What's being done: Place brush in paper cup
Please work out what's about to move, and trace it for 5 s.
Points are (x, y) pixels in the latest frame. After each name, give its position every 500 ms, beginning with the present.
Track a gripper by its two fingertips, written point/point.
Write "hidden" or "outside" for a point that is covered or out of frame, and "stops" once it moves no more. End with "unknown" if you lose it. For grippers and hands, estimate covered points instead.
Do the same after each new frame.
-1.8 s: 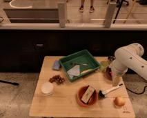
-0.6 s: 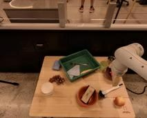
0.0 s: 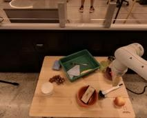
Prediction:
robot's right gripper: (115, 86)/(110, 68) (115, 88)/(109, 71) (118, 90)/(110, 73) (122, 93)/(112, 76) (121, 93)/(111, 78) (119, 93)/(110, 78) (117, 93)/(109, 78) (116, 92)/(108, 77) (115, 92)/(107, 76) (114, 93)/(106, 78) (114, 95)/(105, 80)

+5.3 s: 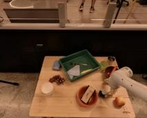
white dish brush with black bristles: (110, 91) (107, 87) (108, 87) (108, 85) (108, 82) (104, 79) (98, 76) (93, 74) (92, 74) (87, 73) (81, 72)
robot's right gripper: (112, 94)/(106, 82) (110, 90)/(108, 87) (109, 88)/(109, 87) (110, 86)/(109, 85) (111, 83)/(111, 82) (108, 79)/(108, 78) (101, 76)/(101, 75) (95, 74)/(95, 73) (96, 74)/(95, 73) (89, 73)/(88, 72) (83, 71)/(82, 70)

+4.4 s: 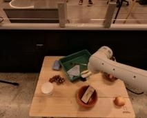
white dish brush with black bristles: (88, 74) (82, 72) (76, 71) (69, 73) (66, 75) (64, 75) (60, 74) (56, 73) (52, 75) (48, 77) (45, 80)
robot's right gripper: (92, 73)/(91, 73) (84, 71)/(83, 70) (78, 69)/(77, 69) (71, 70)/(70, 69) (67, 73)/(66, 73) (67, 73)/(66, 73) (66, 72)/(65, 72) (58, 70)/(57, 70) (50, 73)/(49, 73) (46, 76)/(45, 76) (46, 76)/(45, 76)

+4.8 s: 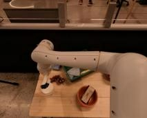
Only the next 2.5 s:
white dish brush with black bristles: (46, 79) (44, 81) (43, 84) (42, 86) (43, 89) (44, 91)
robot's right gripper: (46, 76)/(45, 76) (46, 77)/(45, 77) (45, 79)/(44, 79) (42, 84)/(41, 84) (42, 87)/(41, 88) (45, 89)/(44, 89)

